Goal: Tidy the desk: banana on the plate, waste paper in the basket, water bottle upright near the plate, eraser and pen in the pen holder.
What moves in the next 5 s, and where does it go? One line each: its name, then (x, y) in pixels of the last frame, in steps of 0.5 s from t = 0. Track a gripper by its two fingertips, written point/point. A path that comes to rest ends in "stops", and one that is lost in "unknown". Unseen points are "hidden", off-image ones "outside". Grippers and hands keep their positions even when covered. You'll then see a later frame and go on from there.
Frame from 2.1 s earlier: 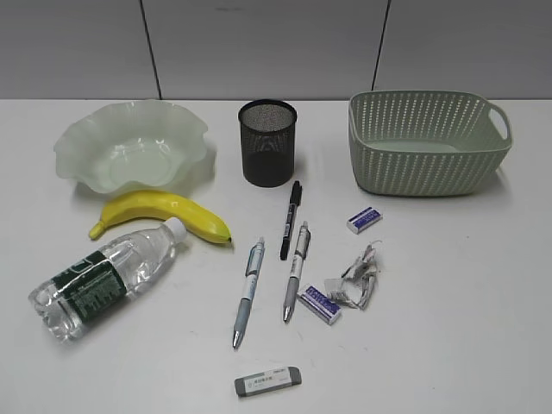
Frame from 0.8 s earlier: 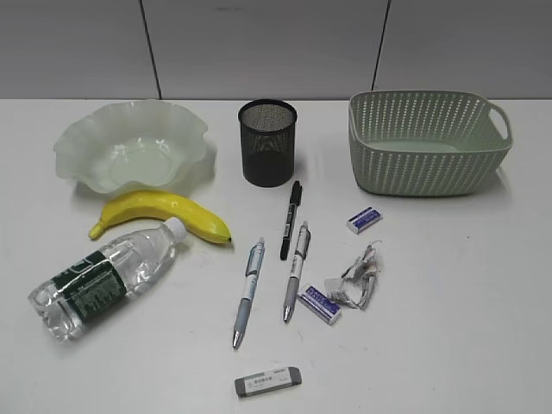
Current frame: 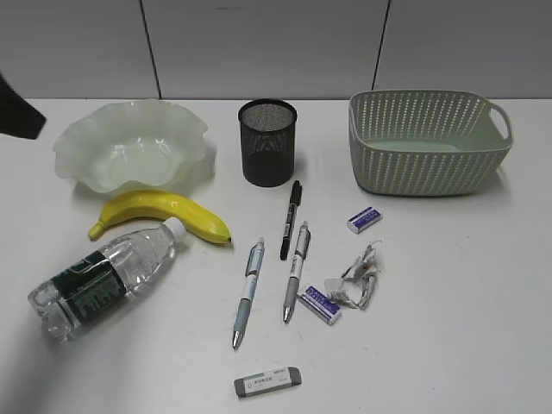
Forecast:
yellow banana: (160, 210) (160, 210) (160, 210) (160, 210) (157, 211) (167, 209) (198, 189) (229, 170) (214, 112) (138, 81) (130, 103)
clear water bottle with green label: (106, 279) (106, 279) (106, 279) (106, 279) (106, 280) (108, 281) (113, 287) (117, 292) (110, 283) (97, 267) (86, 254)
robot's left gripper: (22, 121)/(39, 129) (168, 143)/(174, 169) (214, 195)/(209, 225) (211, 210)/(205, 239) (213, 216)/(207, 240) (224, 213)/(219, 234) (242, 218)/(237, 240) (285, 162)/(282, 185) (290, 72)/(288, 99) (166, 54)/(173, 76) (162, 56)/(172, 81)

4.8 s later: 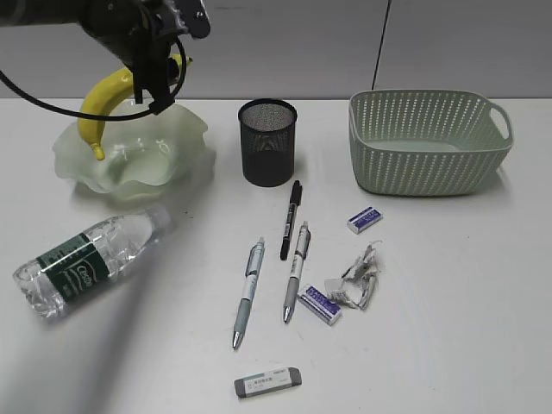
yellow banana: (126, 91) (135, 120) (142, 143) stops
clear water bottle with green label: (90, 259) (81, 247) (74, 238) (73, 235) stops
crumpled waste paper: (356, 279) (356, 279) (356, 279) (356, 279) (356, 279) (356, 279) (356, 279) (356, 279) (367, 251) (401, 161) (422, 119)
robot's left gripper: (164, 61)/(173, 81) (148, 54)/(160, 80) outside outside outside stops
robot's right gripper: outside outside outside outside outside outside (471, 153)/(516, 152) (348, 233)/(394, 240) (356, 281)/(377, 283) (380, 205)/(385, 206) (440, 88)/(448, 87)

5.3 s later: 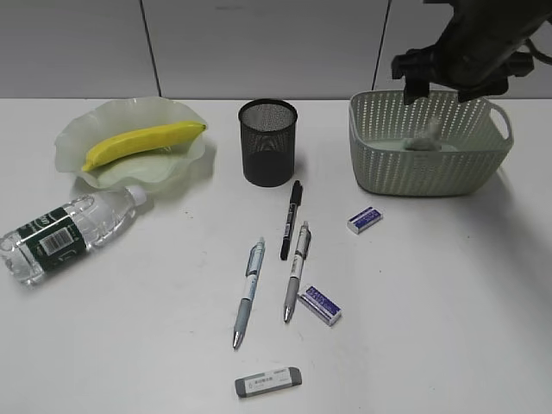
clear water bottle with green label: (72, 231) (72, 231) (72, 231) (72, 231) (72, 231) (72, 231) (72, 231) (72, 231) (74, 237) (80, 245) (98, 256)
crumpled waste paper: (424, 137) (431, 143) stops
robot's left gripper: outside outside outside outside outside (51, 174)/(94, 202) (59, 181)/(96, 210) (63, 196)/(97, 223) (79, 210)/(109, 235) (89, 218)/(118, 242) (91, 229)/(115, 250)
robot's right gripper: (412, 98)/(462, 97) (495, 117)/(527, 112) outside outside stops

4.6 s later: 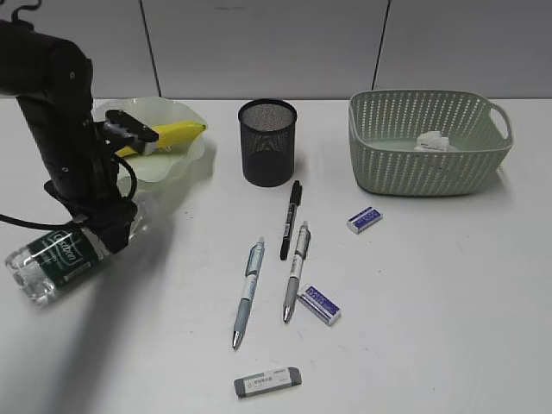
clear water bottle with green label: (81, 247) (100, 257) (125, 246) (138, 221) (115, 213) (99, 214) (103, 218) (102, 212) (100, 212) (98, 221) (96, 225)
robot's left gripper: (89, 222)/(117, 246) (94, 230)/(118, 251) (135, 245)/(160, 267) (140, 197)/(169, 216) (107, 179)/(143, 197) (82, 188)/(122, 197) (87, 204)/(127, 210) (83, 207)/(126, 212) (73, 186)/(117, 196) (77, 202)/(129, 217) (39, 128)/(99, 144)

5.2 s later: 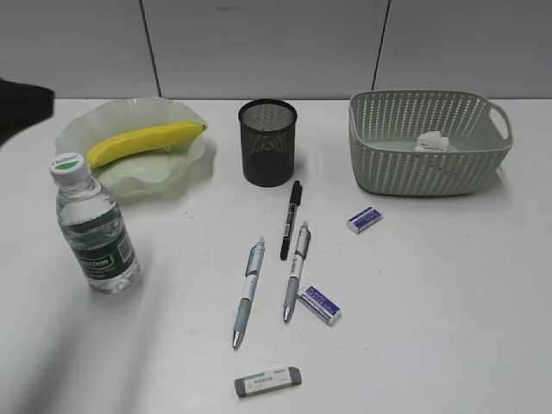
white and grey pen: (296, 272) (296, 272) (296, 272) (296, 272) (296, 272) (296, 272) (297, 251) (287, 162) (254, 58) (256, 84) (270, 124)
black marker pen: (291, 220) (291, 220) (291, 220) (291, 220) (291, 220) hidden (263, 219) stops
blue and white eraser: (320, 304) (320, 304) (320, 304) (320, 304) (320, 304) (321, 304) (332, 305) stops
robot's left gripper: outside/(46, 105) outside stops
robot's right gripper: outside outside outside (393, 138)/(424, 133) (283, 225)/(314, 222) (280, 272)/(308, 269) (295, 267)/(304, 266) (287, 135)/(296, 135) (252, 45)/(260, 42) (254, 87)/(265, 83) (273, 57)/(304, 46)

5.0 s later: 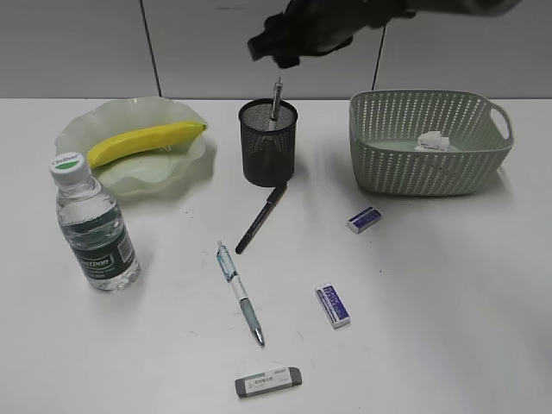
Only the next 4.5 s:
black marker pen: (261, 217) (261, 217) (261, 217) (261, 217) (261, 217) (261, 217) (261, 217) (261, 217) (273, 224) (312, 131)
robot's left gripper: outside outside outside outside outside (196, 111)/(226, 127) (246, 179)/(276, 196) (248, 208)/(274, 226) (270, 224)/(274, 227) (304, 153)/(308, 155)
robot's right gripper: (282, 51)/(314, 40) (422, 70)/(447, 60) outside outside stops

